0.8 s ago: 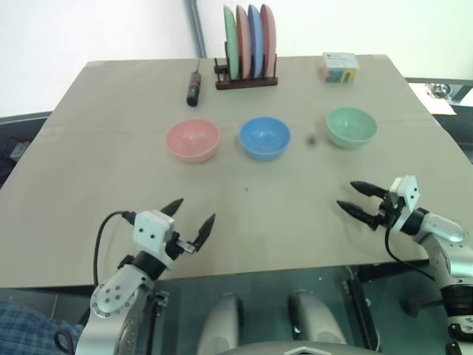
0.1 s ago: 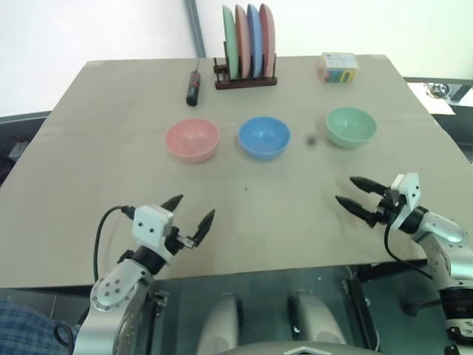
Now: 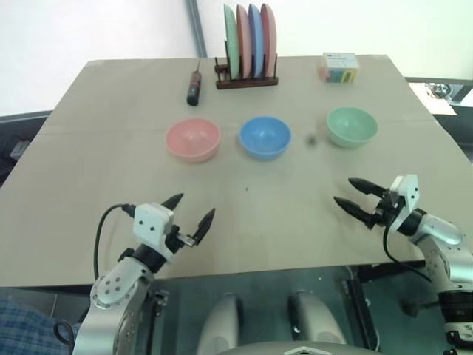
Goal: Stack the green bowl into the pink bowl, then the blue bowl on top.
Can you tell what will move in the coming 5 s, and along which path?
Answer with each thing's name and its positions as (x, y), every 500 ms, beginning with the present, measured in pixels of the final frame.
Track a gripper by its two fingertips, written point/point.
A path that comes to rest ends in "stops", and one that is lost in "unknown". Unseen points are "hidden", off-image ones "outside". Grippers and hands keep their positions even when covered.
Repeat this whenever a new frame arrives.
pink bowl: (193, 140) (193, 140) (193, 140) (194, 137) (217, 142) (252, 179) (267, 196) stops
blue bowl: (265, 138) (265, 138) (265, 138) (265, 138) (273, 136) (278, 136) stops
green bowl: (352, 127) (352, 127) (352, 127) (352, 127) (352, 127) (352, 127) (352, 127) (352, 127) (354, 127) (359, 125) (340, 124)
left gripper: (183, 193)/(215, 208) (178, 184)/(208, 200) (190, 158)/(217, 172) (201, 147)/(220, 156) (224, 158)/(236, 165) (253, 199)/(256, 209) (263, 199)/(261, 224) (234, 182)/(241, 215) (197, 179)/(214, 207) (184, 186)/(203, 216) (180, 185)/(200, 217)
right gripper: (348, 179)/(333, 197) (342, 174)/(327, 192) (334, 158)/(316, 177) (332, 151)/(313, 172) (334, 152)/(314, 173) (335, 154)/(315, 175) (339, 155)/(319, 176) (343, 145)/(325, 166) (354, 132)/(338, 151) (349, 133)/(340, 145) (336, 137)/(327, 148)

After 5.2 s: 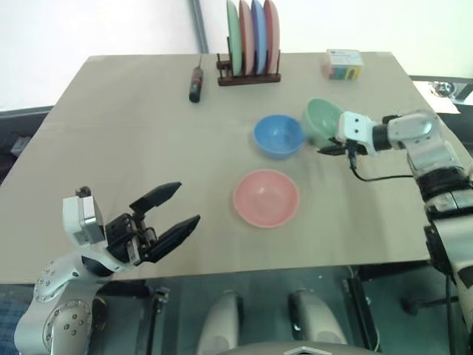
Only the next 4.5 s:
blue bowl: (278, 137) (278, 137) (278, 137) (279, 136) (281, 133) (274, 125) (278, 143) (270, 186) stops
green bowl: (326, 124) (282, 178) (270, 196) stops
left gripper: (181, 183)/(200, 216) (186, 181)/(202, 213) (186, 177)/(202, 207) (174, 166)/(195, 192) (162, 167)/(187, 190) (158, 167)/(184, 190) (175, 150)/(195, 177) (185, 147)/(202, 175) (170, 170)/(192, 194) (152, 199)/(180, 218)
right gripper: (328, 138)/(317, 151) (289, 171)/(292, 199) (268, 146)/(275, 195) (281, 124)/(276, 156) (278, 141)/(273, 156) (271, 143)/(266, 152) (285, 166)/(275, 182) (273, 160)/(278, 193) (316, 164)/(315, 193) (365, 173)/(357, 195)

